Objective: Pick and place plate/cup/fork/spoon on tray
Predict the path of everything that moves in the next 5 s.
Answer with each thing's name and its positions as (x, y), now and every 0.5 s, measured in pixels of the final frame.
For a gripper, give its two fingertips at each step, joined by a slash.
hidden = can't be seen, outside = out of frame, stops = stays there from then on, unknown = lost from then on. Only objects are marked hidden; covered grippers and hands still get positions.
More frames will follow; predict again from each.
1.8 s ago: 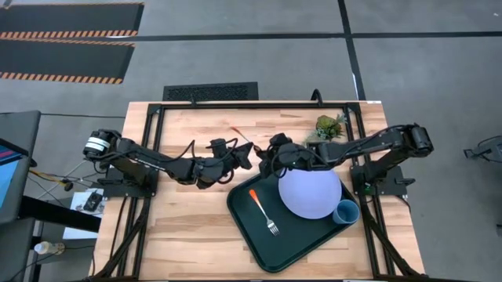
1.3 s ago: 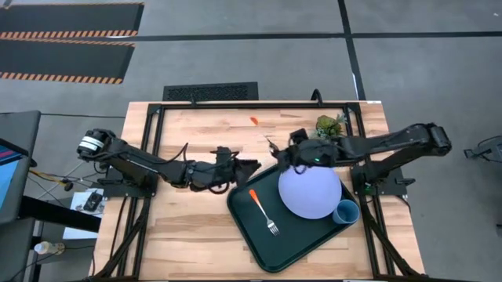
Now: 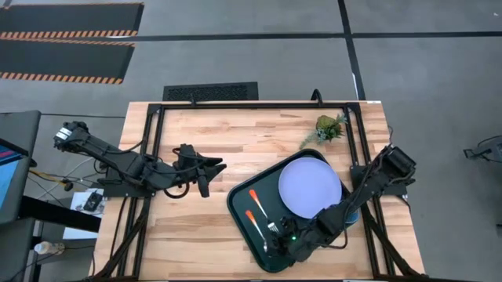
spoon with orange handle: (258, 231) (253, 227) (250, 224) stops
robot's left gripper: (223, 160)/(226, 165) (221, 158)/(224, 163) (221, 159)/(224, 163) (221, 159)/(224, 163) (220, 158)/(224, 163) (220, 158)/(224, 163) (220, 158)/(224, 163) (220, 158)/(224, 163) (220, 158)/(224, 163) (219, 160)/(222, 165) (209, 142)/(211, 148)
robot's right gripper: (267, 254)/(268, 255) (263, 246)/(263, 246) (256, 245)/(257, 245) (256, 239)/(257, 239) (255, 238)/(258, 240) (253, 237)/(259, 240) (251, 237)/(259, 241) (252, 240)/(260, 244) (255, 244)/(263, 248) (259, 229)/(263, 227) (286, 166)/(286, 165)

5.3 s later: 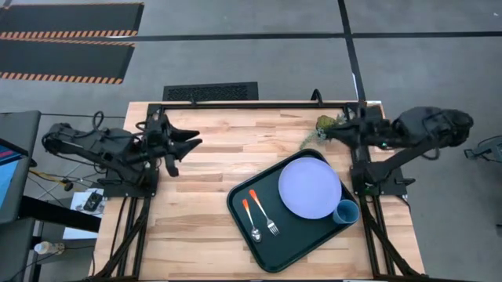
robot's left gripper: (200, 133)/(201, 139) (210, 132)/(210, 138) (206, 139)/(206, 145) (205, 148)/(205, 152) (191, 141)/(191, 145) stops
robot's right gripper: (323, 134)/(323, 132) (339, 136)/(339, 134) (336, 146)/(335, 144) (319, 159)/(319, 157) (319, 157)/(319, 155) (315, 155)/(315, 154) (314, 160)/(314, 159) stops

